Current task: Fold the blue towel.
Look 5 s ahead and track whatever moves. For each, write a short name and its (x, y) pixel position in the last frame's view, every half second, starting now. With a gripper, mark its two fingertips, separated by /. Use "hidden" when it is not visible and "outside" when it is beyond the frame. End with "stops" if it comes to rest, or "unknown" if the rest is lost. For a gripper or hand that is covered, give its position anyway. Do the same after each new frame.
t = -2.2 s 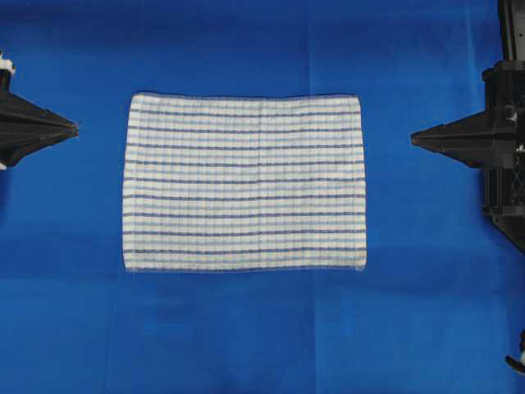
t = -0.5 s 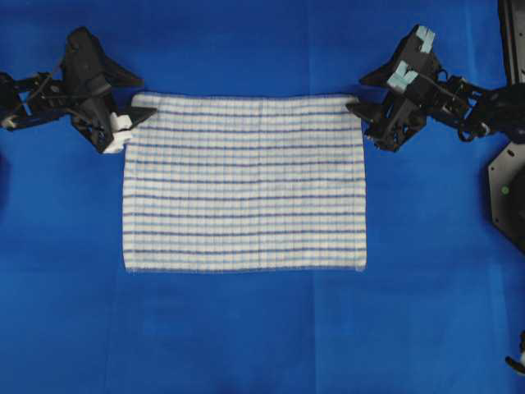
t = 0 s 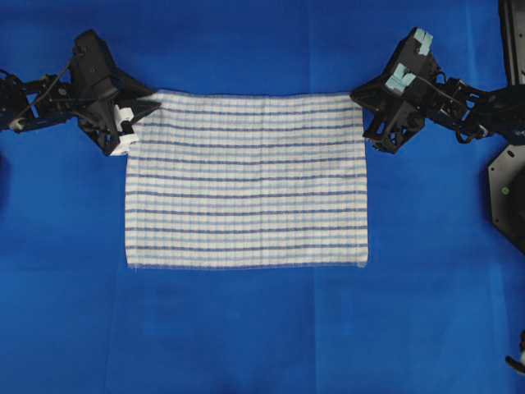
blue-striped white towel: (247, 181) (246, 177) (246, 177) (246, 187) (246, 203) (245, 219) (246, 220) (246, 222) (246, 222) (246, 222) (246, 216)
robot's left gripper: (148, 99)/(153, 110) (145, 100)/(147, 104) (146, 96)/(148, 101) (146, 127)/(148, 132) (142, 190)/(142, 196) (145, 225)/(144, 231) (149, 216)/(145, 243) (150, 197)/(148, 224) (151, 176)/(152, 201) (146, 174)/(149, 197) (149, 183)/(149, 187)
robot's right gripper: (352, 96)/(354, 93) (352, 92)/(354, 89) (353, 88)/(355, 85) (354, 116)/(356, 113) (364, 184)/(365, 181) (365, 217)/(365, 213) (362, 233)/(365, 203) (357, 225)/(364, 182) (351, 195)/(364, 155) (341, 194)/(355, 159) (347, 181)/(348, 177)

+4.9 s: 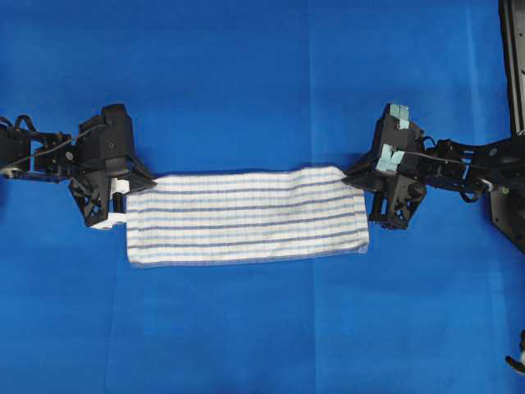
blue-striped white towel: (246, 217) (244, 214) (249, 198) (258, 185) (265, 165) (275, 147) (299, 144) (314, 147) (294, 156) (279, 159) (261, 153)
robot's left gripper: (149, 182)/(149, 187) (145, 181)/(145, 185) (144, 176)/(144, 181) (163, 204)/(163, 209) (205, 227)/(204, 232) (249, 239)/(249, 244) (306, 245)/(306, 251) (327, 251)/(327, 256) (292, 251)/(292, 256) (272, 254)/(272, 260) (260, 258)/(260, 292)
robot's right gripper: (347, 181)/(348, 177) (348, 178)/(349, 175) (357, 179)/(358, 175) (344, 136)/(346, 132) (324, 77)/(326, 73) (289, 29)/(292, 25) (295, 18)/(297, 14) (313, 20)/(316, 16) (273, 30)/(275, 27) (253, 36)/(255, 32) (244, 49)/(266, 7)

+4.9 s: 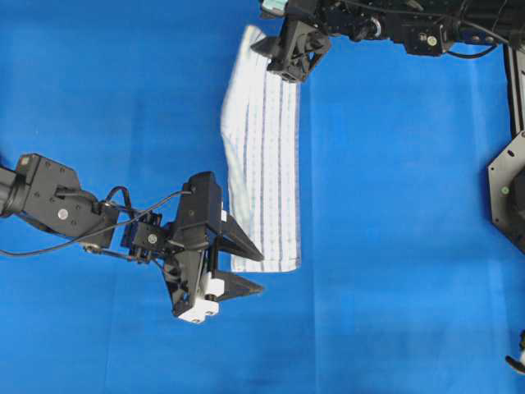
blue-striped white towel: (263, 153) (254, 156) (254, 156) (254, 156) (254, 156) (254, 156) (255, 153) (257, 151) (257, 151) (257, 165) (257, 184)
robot's left gripper: (263, 258)/(263, 293) (227, 226)/(228, 259) (197, 121)/(204, 151) (196, 96)/(206, 125) (210, 47)/(224, 73) (214, 42)/(229, 65) (221, 46)/(227, 53) (226, 49)/(229, 53) (227, 43)/(230, 48) (230, 91)/(232, 96) (226, 168)/(227, 173)
robot's right gripper: (245, 47)/(265, 9) (265, 56)/(286, 14) (309, 64)/(333, 24) (306, 67)/(330, 27) (293, 57)/(319, 19) (283, 62)/(309, 29) (290, 53)/(297, 44) (291, 51)/(294, 48) (291, 45)/(294, 42) (292, 85)/(295, 82) (300, 150)/(302, 146)

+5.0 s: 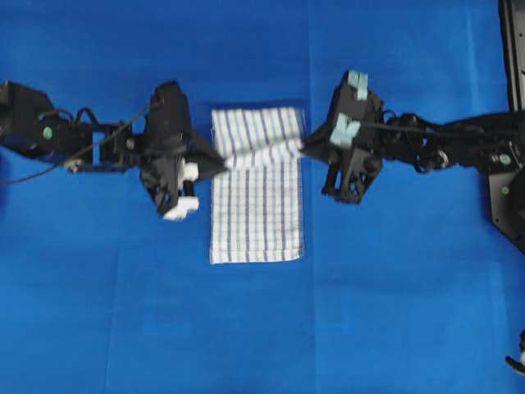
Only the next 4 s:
blue-striped white towel: (257, 184) (255, 199) (255, 203) stops
robot's left gripper: (226, 165)/(227, 171) (222, 224)/(222, 230) (221, 240)/(221, 246) (219, 240)/(218, 246) (213, 221)/(210, 269) (195, 215)/(189, 263) (132, 192)/(119, 243) (87, 166)/(77, 215) unknown
robot's right gripper: (300, 148)/(302, 144) (298, 195)/(300, 191) (300, 219)/(301, 215) (298, 221)/(300, 214) (292, 245)/(301, 199) (312, 240)/(314, 187) (385, 219)/(381, 163) (413, 206)/(411, 154) unknown

